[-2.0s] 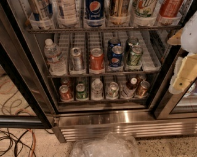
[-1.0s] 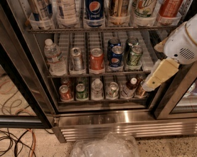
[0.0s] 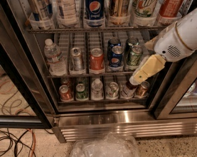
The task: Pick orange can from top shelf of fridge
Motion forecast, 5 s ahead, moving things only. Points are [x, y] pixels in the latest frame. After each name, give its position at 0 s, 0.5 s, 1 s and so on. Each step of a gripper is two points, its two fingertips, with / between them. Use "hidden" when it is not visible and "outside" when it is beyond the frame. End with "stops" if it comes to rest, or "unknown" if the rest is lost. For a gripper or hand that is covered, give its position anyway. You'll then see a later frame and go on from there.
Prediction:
robot gripper: [132, 82]/[146, 45] [123, 76]/[147, 41] [114, 69]/[147, 37] [108, 65]/[148, 34] [108, 63]/[150, 32] [98, 55]/[143, 29] [76, 44]/[129, 24] [67, 41]/[126, 23] [69, 37]/[126, 23] [73, 32]/[123, 22] [80, 27]/[116, 22]

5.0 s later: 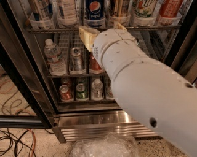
robot gripper: [80, 27]/[116, 22] [82, 18]/[118, 13] [83, 13]/[119, 7] [86, 14]/[121, 7] [90, 14]/[125, 7] [94, 14]/[128, 6] [97, 13]/[130, 4] [101, 12]/[134, 3] [106, 9]/[135, 2] [110, 8]/[139, 3] [112, 8]/[141, 3]

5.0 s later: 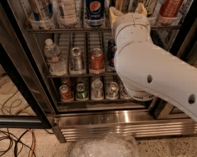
orange can: [119, 9] [120, 9] [120, 8] [120, 8] [120, 7] [120, 5] [120, 4] hidden hidden hidden hidden
robot gripper: [112, 8]/[141, 3] [110, 6]/[138, 3] [107, 6]/[135, 3] [107, 6]/[134, 3] [108, 5]/[133, 3] [108, 5]/[133, 2] [108, 4]/[132, 2] [109, 2]/[134, 1] [111, 1]/[136, 0] [113, 4]/[137, 3] [116, 17]/[137, 13]

